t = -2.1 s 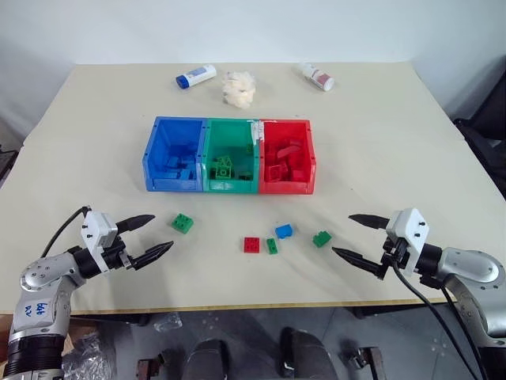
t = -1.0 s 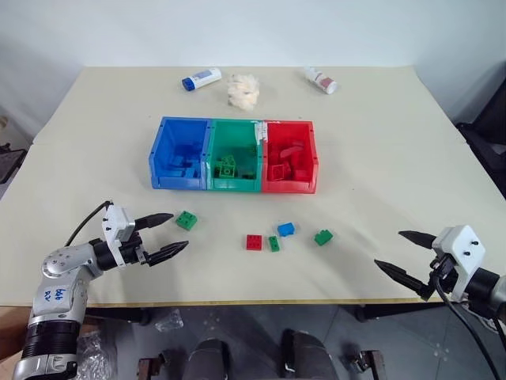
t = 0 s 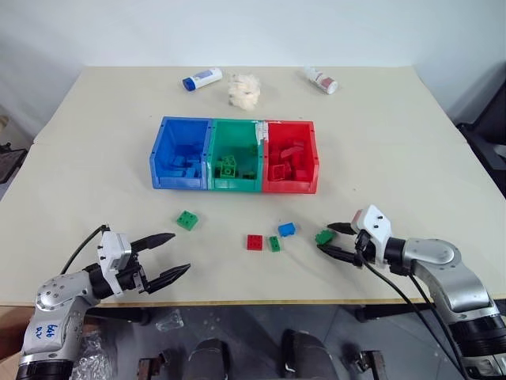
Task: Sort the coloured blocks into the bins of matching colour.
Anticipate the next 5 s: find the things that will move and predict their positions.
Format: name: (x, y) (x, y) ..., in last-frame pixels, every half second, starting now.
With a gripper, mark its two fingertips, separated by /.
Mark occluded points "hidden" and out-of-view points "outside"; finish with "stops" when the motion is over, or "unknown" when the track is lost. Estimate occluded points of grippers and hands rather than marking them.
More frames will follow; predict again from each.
green toy brick: (324, 237) (308, 220) (257, 178) (241, 173) (243, 173) (240, 173) stops
small narrow green brick: (274, 244) (273, 244) (272, 245) (272, 245) (272, 245) (270, 244) (272, 244) (266, 235) (260, 224) (243, 182) (233, 166)
left gripper: (176, 234)/(191, 264) (179, 230)/(195, 260) (181, 226)/(198, 255) (181, 225)/(198, 254) (182, 217)/(197, 245) (183, 214)/(197, 243) (189, 228)/(202, 259) (187, 228)/(202, 258) (185, 225)/(200, 255) (185, 224)/(200, 256) (189, 224)/(199, 259)
right gripper: (327, 226)/(316, 245) (312, 214)/(301, 228) (261, 170)/(248, 186) (259, 165)/(239, 191) (334, 217)/(318, 246) (331, 216)/(315, 246) (275, 237)/(266, 269) (267, 229)/(259, 255) (260, 218)/(253, 236) (243, 166)/(230, 184) (250, 162)/(237, 191)

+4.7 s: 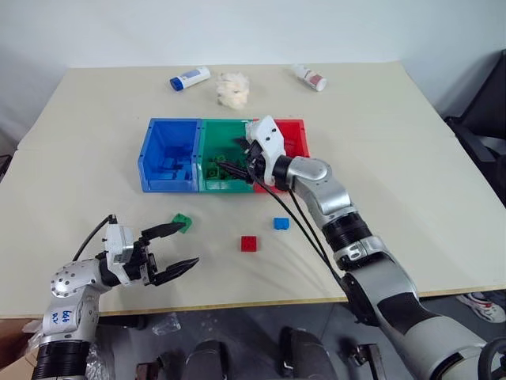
red square brick: (249, 243) (249, 243) (249, 243) (249, 243) (249, 243) (258, 226) (277, 182) (283, 168) stops
left gripper: (186, 224)/(199, 258) (191, 223)/(199, 260) (194, 226)/(198, 261) (193, 230)/(198, 267) (193, 235)/(198, 272) (195, 234)/(200, 271) (199, 229)/(203, 265) (201, 228)/(205, 265) (198, 228)/(202, 264) (198, 225)/(202, 260) (201, 229)/(205, 266)
right gripper: (232, 140)/(217, 162) (261, 177)/(250, 210) (345, 224)/(332, 256) (304, 226)/(294, 256) (262, 227)/(256, 256) (257, 208)/(250, 229) (285, 149)/(269, 168) (298, 156)/(281, 181) (339, 207)/(326, 239) (327, 217)/(317, 248) (291, 213)/(283, 233)

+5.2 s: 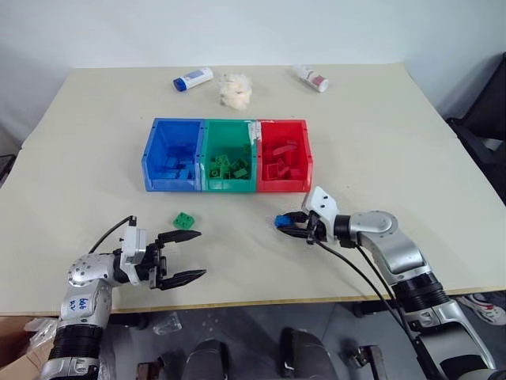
blue toy brick: (282, 222) (274, 219) (237, 201) (195, 180) (171, 167) (173, 167) (175, 166) (174, 166) (173, 166) hidden hidden
green square brick: (183, 222) (183, 222) (179, 224) (175, 225) (174, 226) (176, 225) (178, 224) (176, 225) (184, 214) (210, 171) (216, 162)
left gripper: (202, 234)/(206, 271) (197, 234)/(202, 271) (191, 231)/(200, 267) (185, 228)/(198, 263) (177, 227)/(193, 261) (154, 232)/(176, 262) (131, 238)/(158, 263) (166, 216)/(187, 236) (188, 204)/(199, 217) (212, 158)/(227, 177) (229, 134)/(247, 161)
right gripper: (283, 215)/(277, 228) (276, 214)/(269, 226) (244, 189)/(234, 209) (209, 160)/(195, 189) (200, 163)/(190, 199) (242, 181)/(236, 216) (283, 199)/(282, 233) (289, 201)/(287, 235) (299, 193)/(295, 227) (310, 169)/(295, 199) (319, 158)/(300, 186)

